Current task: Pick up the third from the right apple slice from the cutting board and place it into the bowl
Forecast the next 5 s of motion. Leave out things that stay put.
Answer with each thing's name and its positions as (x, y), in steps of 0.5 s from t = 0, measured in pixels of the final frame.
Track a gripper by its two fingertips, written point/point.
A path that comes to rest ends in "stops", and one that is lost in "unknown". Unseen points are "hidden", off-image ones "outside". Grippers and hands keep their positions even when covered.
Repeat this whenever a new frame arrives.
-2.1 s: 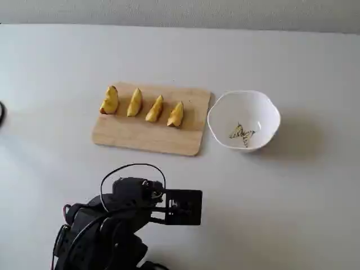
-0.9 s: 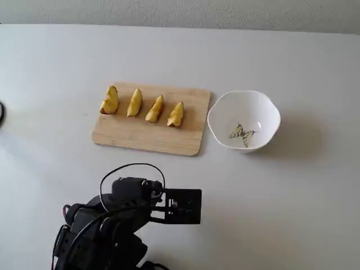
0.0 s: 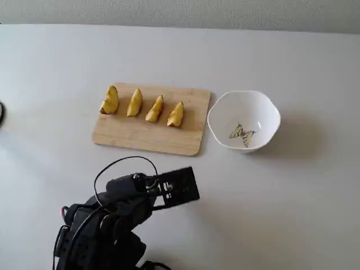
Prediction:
apple slice: (135, 103) (135, 103) (135, 103) (135, 103) (135, 103) (135, 103) (136, 103) (138, 104) (147, 92) (182, 69) (247, 96)
gripper: (158, 187)/(158, 187) (136, 159)/(129, 147) (134, 115)/(123, 99) (138, 103)/(126, 88) (135, 113)/(124, 100) (140, 114)/(130, 103) (145, 109)/(136, 100) (147, 109)/(143, 105) (134, 104)/(131, 100) (189, 71)/(188, 64) (250, 94)/(251, 86)

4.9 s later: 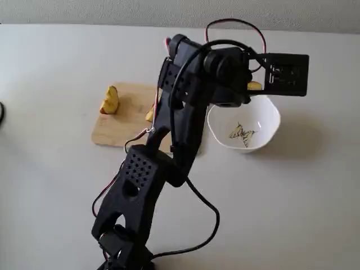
apple slice: (249, 87) (241, 133) (230, 132) stops
gripper: (248, 93)/(249, 85) (251, 100)/(255, 76) (169, 19)/(169, 19) (40, 81)/(39, 79) (131, 149)/(131, 149) (166, 183)/(166, 183) (171, 187)/(171, 187) stops

